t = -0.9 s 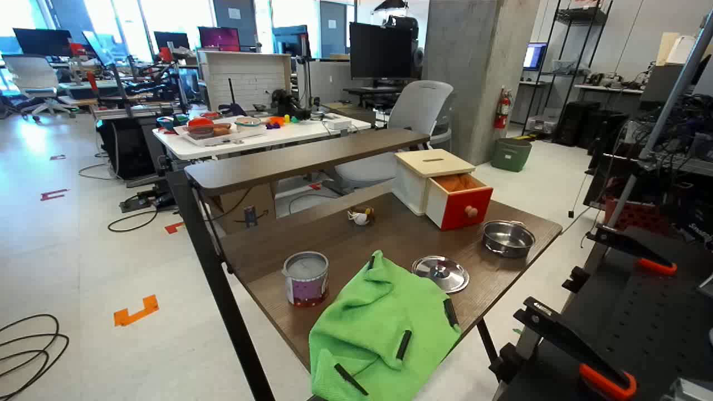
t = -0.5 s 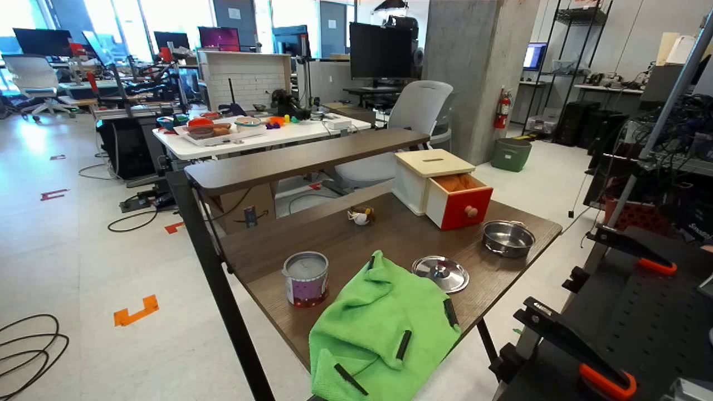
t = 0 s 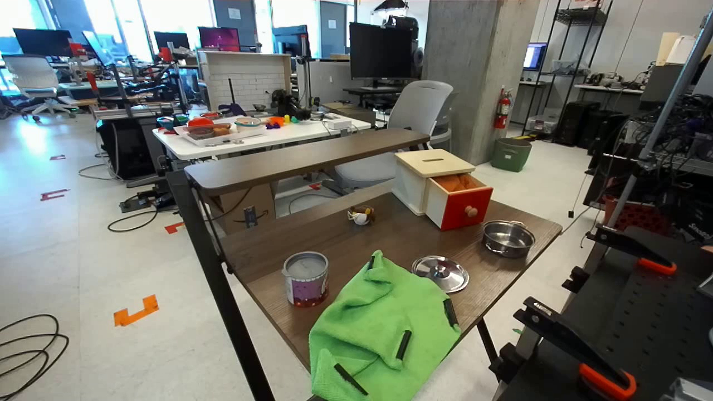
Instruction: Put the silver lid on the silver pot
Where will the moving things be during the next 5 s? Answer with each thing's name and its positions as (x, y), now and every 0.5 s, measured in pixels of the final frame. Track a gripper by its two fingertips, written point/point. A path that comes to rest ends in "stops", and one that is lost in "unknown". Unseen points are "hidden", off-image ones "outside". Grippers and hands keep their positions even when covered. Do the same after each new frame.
silver lid: (440, 274) (440, 274) (440, 274) (440, 274) (440, 274) (440, 273) (437, 265) (435, 257) (463, 229) (504, 205) (529, 215)
gripper: outside (549, 94)/(537, 101) (519, 173)/(502, 193) (490, 219)/(468, 243) (469, 243)/(446, 270) (457, 257)/(438, 280) (444, 262)/(438, 269) (442, 254)/(436, 260) (470, 225)/(466, 231) (512, 201)/(508, 206) (536, 211)/(533, 217)

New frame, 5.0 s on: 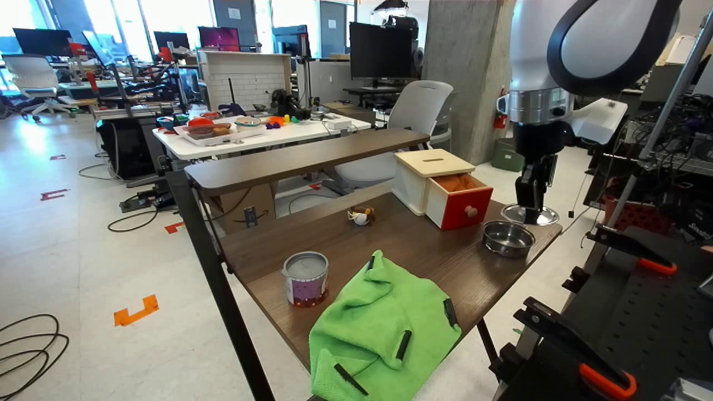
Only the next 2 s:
silver lid: (529, 215) (520, 226) (513, 229) stops
gripper: (536, 211)/(533, 217) (529, 224)/(525, 229) (518, 226)/(514, 231) (515, 228)/(511, 233) (517, 223)/(509, 235)

